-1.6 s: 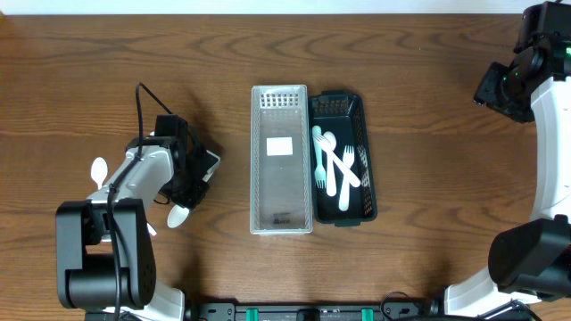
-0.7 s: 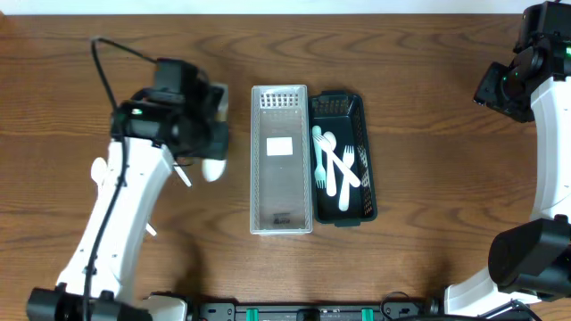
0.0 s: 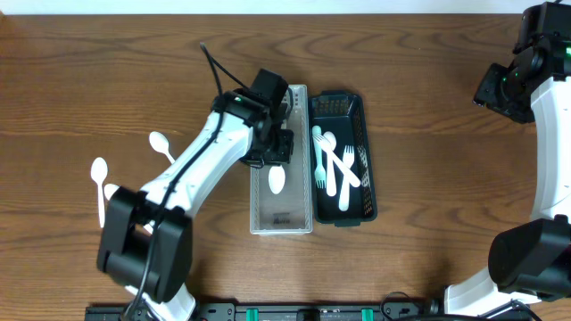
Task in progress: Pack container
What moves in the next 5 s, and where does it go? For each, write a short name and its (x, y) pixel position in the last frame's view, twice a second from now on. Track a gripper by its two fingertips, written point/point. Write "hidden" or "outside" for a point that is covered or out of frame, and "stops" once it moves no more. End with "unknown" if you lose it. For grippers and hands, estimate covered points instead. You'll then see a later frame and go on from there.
white plastic spoon: (279, 160) (274, 163) (270, 166) (266, 169) stops
white plastic spoon: (170, 159) (170, 159) (170, 159) (170, 159) (170, 159) (170, 159) (171, 158) (174, 156) (200, 148) (256, 146) (284, 168)
robot's left gripper: (280, 159)/(281, 159) (265, 161)/(297, 164) (210, 121)/(256, 119) (138, 125)/(180, 106) (152, 161)/(186, 141) (158, 165)/(191, 145) (171, 159)/(181, 153) (176, 158)/(177, 158) (183, 159)/(184, 159) (274, 143)/(274, 143) (273, 163)/(286, 165)

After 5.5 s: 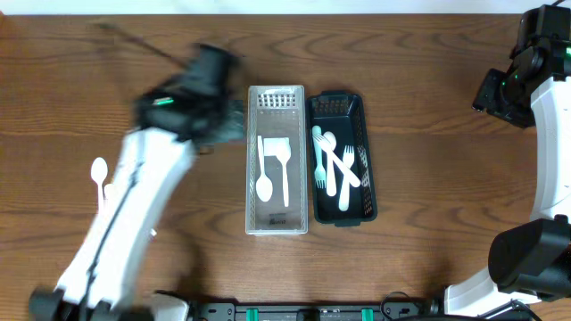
white plastic spoon: (129, 210) (129, 210) (129, 210) (129, 210) (131, 210) (135, 210) (201, 180) (254, 161) (268, 171) (273, 174) (273, 174)
robot's left gripper: (200, 125)/(236, 123) (83, 192)/(112, 160) (114, 223)/(141, 193) (118, 220)/(144, 190) (130, 205)/(132, 203) (132, 206)/(133, 205) (177, 149)/(177, 148) (263, 152)/(264, 152) (254, 161)/(274, 163) (119, 129)/(167, 119) (69, 175)/(106, 155)

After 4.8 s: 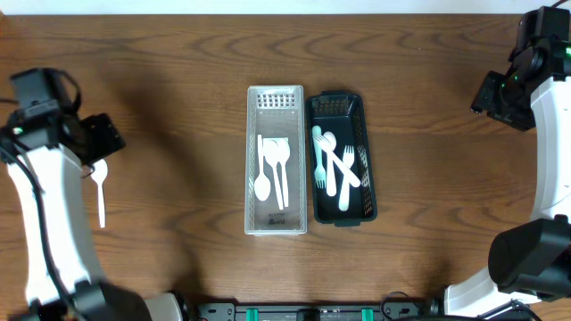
white plastic spoon: (100, 192) (100, 192) (101, 191) (105, 189) (112, 179) (184, 143) (268, 126) (278, 145) (278, 153) stops
robot's left gripper: (68, 160)/(110, 140) (80, 188)/(114, 169) (86, 193)/(121, 175) (105, 185)/(108, 183) (111, 187)/(111, 187) (165, 116)/(166, 116) (268, 132)/(268, 133) (265, 148)/(282, 152) (220, 88)/(266, 92) (135, 87)/(182, 80) (135, 122)/(187, 116)
robot's right gripper: (480, 108)/(506, 119) (480, 108)/(506, 119) (480, 107)/(506, 119) (480, 107)/(506, 118) (480, 105)/(507, 117) (481, 104)/(507, 116) (479, 105)/(505, 116) (471, 113)/(497, 124) (440, 61)/(485, 72) (410, 50)/(457, 54) (437, 88)/(487, 97)

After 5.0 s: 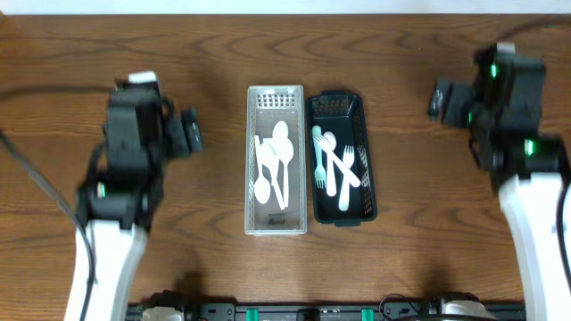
robot's left gripper: (135, 122)/(187, 116) (125, 184)/(178, 175) (126, 189)/(178, 180) (126, 189)/(178, 180) (125, 190)/(178, 181) (126, 190)/(178, 181) (126, 190)/(178, 181) (126, 190)/(178, 181) (124, 212)/(176, 203) (141, 178)/(192, 174) (166, 179)/(213, 184)
robot's right gripper: (437, 88)/(487, 97) (426, 173)/(474, 180) (420, 207)/(467, 213) (418, 206)/(466, 211) (423, 184)/(471, 189) (412, 181)/(460, 179) stops

